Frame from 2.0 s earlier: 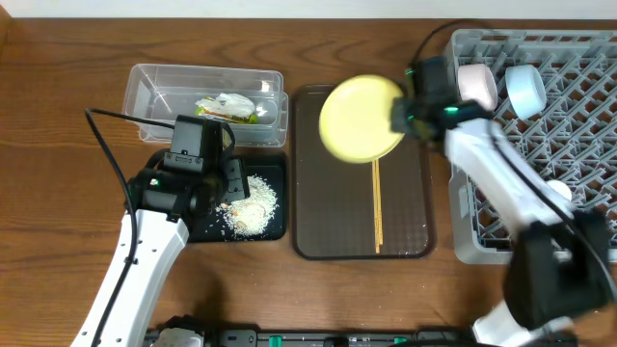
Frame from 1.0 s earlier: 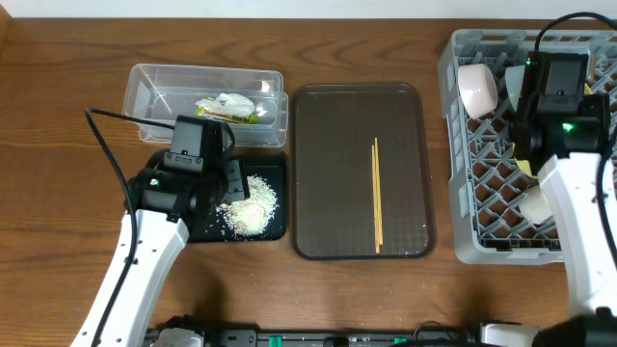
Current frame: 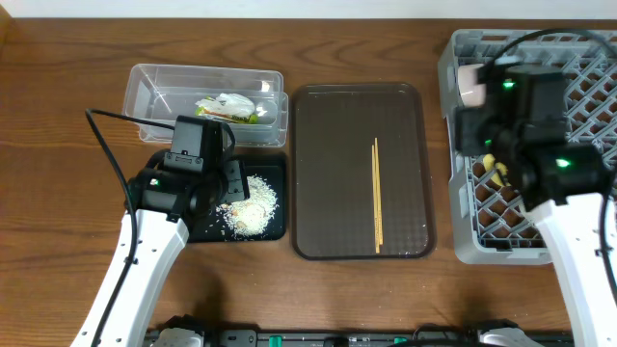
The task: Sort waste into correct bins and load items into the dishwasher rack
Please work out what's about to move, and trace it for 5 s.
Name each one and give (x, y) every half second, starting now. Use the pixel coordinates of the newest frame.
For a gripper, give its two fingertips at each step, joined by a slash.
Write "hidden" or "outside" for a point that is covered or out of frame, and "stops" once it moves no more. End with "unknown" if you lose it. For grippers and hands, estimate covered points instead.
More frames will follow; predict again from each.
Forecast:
wooden chopstick: (379, 191) (379, 191) (379, 191) (382, 190) (383, 190) (396, 182) (452, 153) hidden hidden hidden hidden
wooden chopstick: (375, 199) (375, 199) (375, 199) (374, 199) (374, 199) (374, 199) (374, 199) (374, 199) (374, 199) (374, 199) (391, 174)
robot's right gripper: (443, 122)/(477, 118) (382, 195)/(404, 193) (379, 199)/(400, 199) (383, 200)/(405, 201) (384, 208)/(400, 207) (397, 211)/(397, 211) (460, 159)/(460, 159) (477, 164)/(491, 164) (417, 157)/(432, 155) (366, 203)/(381, 200) (377, 205)/(377, 205)

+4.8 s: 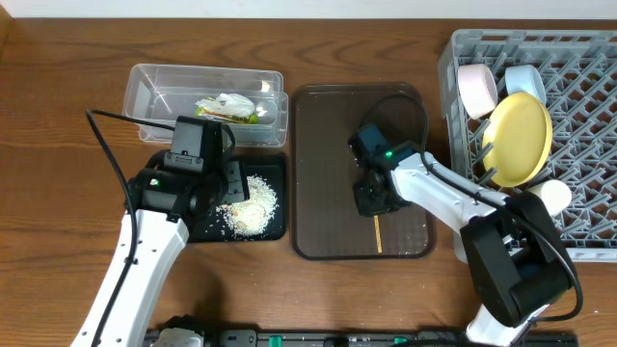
wooden chopstick: (374, 199) (411, 146) (483, 147) (476, 179) (476, 188) stops
robot's left gripper: (213, 184)/(242, 180) (213, 184)/(242, 180) (213, 184)/(242, 180) (213, 184)/(242, 180) (210, 179)/(248, 173) (204, 200)/(244, 197) (183, 226)/(232, 226) stops
robot's right gripper: (372, 208)/(377, 207) (406, 163)/(406, 163) (482, 154)/(482, 154) (475, 162)/(486, 162) (457, 126)/(474, 127) (449, 145)/(478, 148) (464, 188)/(521, 192) (466, 238)/(523, 243) (469, 240)/(526, 245) (467, 197)/(525, 197) (446, 198)/(498, 195)

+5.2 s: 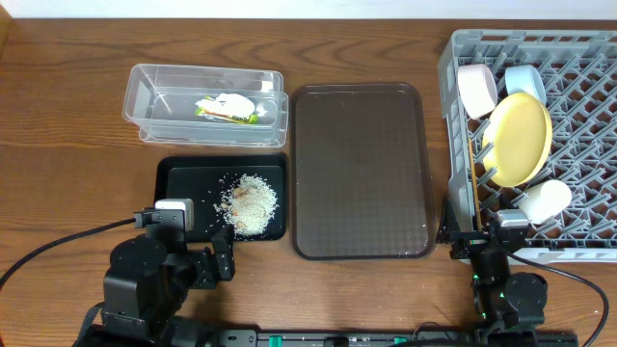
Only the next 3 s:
robot's left gripper: (180, 228)/(230, 229) (180, 228)/(230, 228) (177, 232)/(227, 232) (177, 204)/(225, 204) (182, 197)/(229, 199) stops

